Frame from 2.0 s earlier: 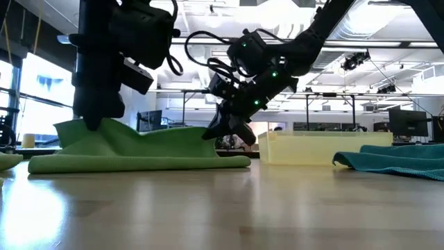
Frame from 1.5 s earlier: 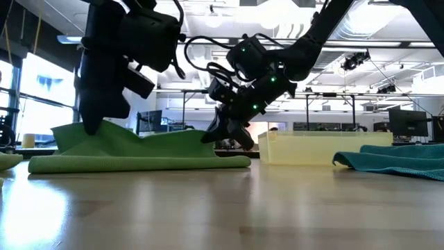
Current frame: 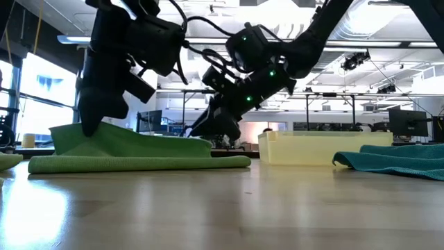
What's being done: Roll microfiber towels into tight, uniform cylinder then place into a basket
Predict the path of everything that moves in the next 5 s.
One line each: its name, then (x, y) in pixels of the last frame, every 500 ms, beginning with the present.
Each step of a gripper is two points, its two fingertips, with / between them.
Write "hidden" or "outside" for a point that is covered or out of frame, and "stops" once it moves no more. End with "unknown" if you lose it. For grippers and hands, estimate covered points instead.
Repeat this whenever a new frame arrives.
green microfiber towel: (133, 153) (132, 157) (133, 160) (135, 161) (135, 161) (143, 163) (148, 166) (149, 167) (152, 166) (178, 166) (209, 167)
robot's left gripper: (89, 132)/(89, 132) (90, 130)/(91, 133) (66, 110)/(66, 116) (105, 144)/(106, 147) (110, 152)/(111, 154) (129, 171)/(131, 172) (167, 148)/(168, 144) (134, 145)/(129, 147) (129, 147)/(125, 149) (141, 147)/(138, 147) (132, 148)/(121, 150)
robot's right gripper: (191, 133)/(192, 128) (192, 138)/(192, 134) (203, 153)/(204, 151) (211, 158)/(212, 154) (220, 147)/(222, 145) (226, 169)/(225, 166) (227, 156)/(225, 149) (233, 156)/(231, 152) (226, 167)/(224, 163) (243, 166)/(239, 160) (273, 154)/(263, 149)

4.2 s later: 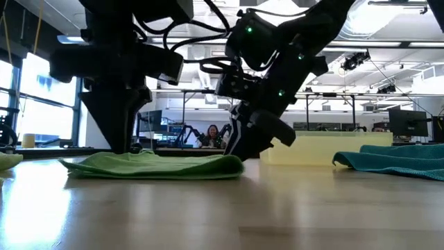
green microfiber towel: (155, 166) (193, 166) (209, 167) stops
robot's left gripper: (130, 149)/(127, 150) (132, 148)/(126, 150) (141, 145)/(130, 148) (162, 137)/(152, 141) (94, 89)/(82, 89) (143, 99)/(138, 98) (157, 148)/(135, 159) (169, 167)/(148, 179) (151, 174)/(134, 181) (146, 176)/(134, 181) (145, 177)/(137, 180)
robot's right gripper: (231, 171)/(229, 166) (260, 155)/(254, 150) (276, 155)/(266, 150) (286, 157)/(278, 153) (314, 164)/(303, 161) (313, 127)/(302, 126) (297, 140)/(287, 138) (301, 147)/(286, 145) (302, 153)/(280, 148) (298, 166)/(275, 158) (297, 181)/(287, 177)

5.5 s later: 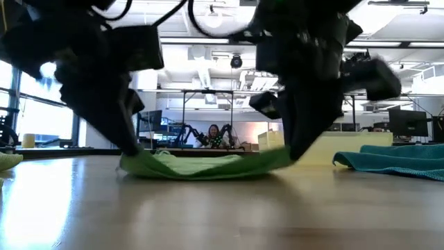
green microfiber towel: (206, 165) (203, 162) (202, 160) (204, 161) (213, 163) (221, 163) (226, 163) (229, 164) stops
robot's left gripper: (143, 151)/(142, 150) (138, 150)/(136, 150) (144, 149)/(144, 149) (157, 124)/(157, 124) (163, 116)/(163, 116) (165, 115)/(165, 114) (192, 134)/(192, 134) (199, 162)/(199, 162) (191, 168)/(191, 169) stops
robot's right gripper: (293, 158)/(292, 158) (285, 152)/(285, 152) (274, 155)/(273, 155) (280, 164)/(280, 164) (284, 166)/(283, 166) (283, 155)/(283, 155) (291, 159)/(291, 159) (291, 159)/(291, 159) (313, 153)/(309, 152) (304, 165)/(294, 161) (306, 168)/(296, 164)

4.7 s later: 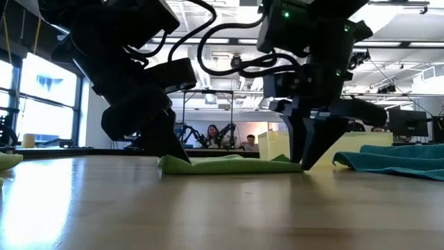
green microfiber towel: (231, 165) (231, 165) (231, 165) (231, 165) (230, 165) (230, 165) (231, 165) (231, 165) (233, 159) (225, 159) (220, 161)
robot's left gripper: (189, 170)/(189, 170) (189, 170)/(189, 171) (191, 170)/(191, 170) (191, 169)/(191, 170) (192, 168)/(192, 169) (194, 121)/(194, 120) (185, 140)/(182, 147) (186, 158)/(185, 163) (182, 153)/(182, 152) (163, 163)/(163, 162) (162, 167)/(162, 167)
robot's right gripper: (304, 168)/(295, 164) (305, 168)/(296, 164) (298, 126)/(289, 125) (291, 157)/(276, 150) (292, 173)/(283, 167) (292, 173)/(292, 173) (289, 172)/(289, 172) (286, 170)/(286, 170) (301, 168)/(301, 168) (285, 156)/(285, 157) (280, 151)/(278, 154)

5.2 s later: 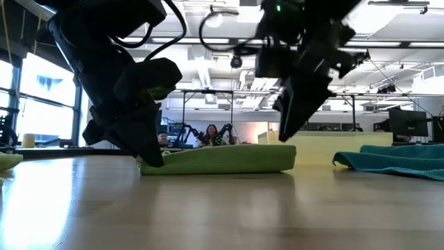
robot's left gripper: (161, 168)/(161, 168) (159, 169)/(160, 169) (160, 169)/(160, 169) (161, 169)/(161, 169) (163, 168)/(164, 168) (160, 164)/(163, 162) (142, 123)/(137, 121) (171, 131)/(165, 136) (172, 157)/(170, 165) (167, 171)/(168, 171) (159, 172)/(159, 172)
robot's right gripper: (289, 135)/(284, 140) (273, 141)/(264, 138) (275, 156)/(268, 152) (277, 131)/(271, 130) (275, 173)/(269, 168) (282, 183)/(278, 180) (282, 185)/(282, 185) (279, 182)/(279, 182) (275, 181)/(275, 181) (277, 154)/(273, 156) (302, 139)/(287, 136)

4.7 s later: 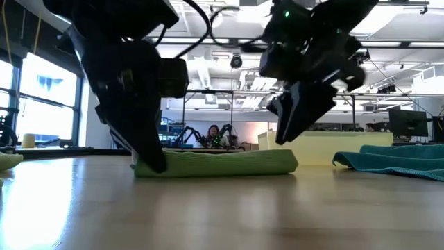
green microfiber towel: (216, 164) (217, 164) (216, 165) (214, 165) (216, 162) (221, 158) (222, 158) (223, 160) stops
robot's left gripper: (161, 175)/(161, 175) (166, 171)/(166, 171) (168, 171)/(168, 171) (164, 173)/(164, 171) (135, 145)/(134, 139) (167, 101)/(163, 97) (180, 144)/(179, 148) (184, 149)/(183, 155) (183, 146)/(181, 155) (170, 174)/(171, 181) (166, 178)/(167, 184)
robot's right gripper: (288, 140)/(281, 143) (295, 134)/(280, 130) (290, 170)/(273, 163) (286, 181)/(278, 178) (290, 173)/(290, 173) (277, 165)/(277, 165) (275, 167)/(275, 167) (275, 167)/(275, 168) (275, 167)/(275, 168) (279, 158)/(277, 162) (304, 145)/(284, 145)

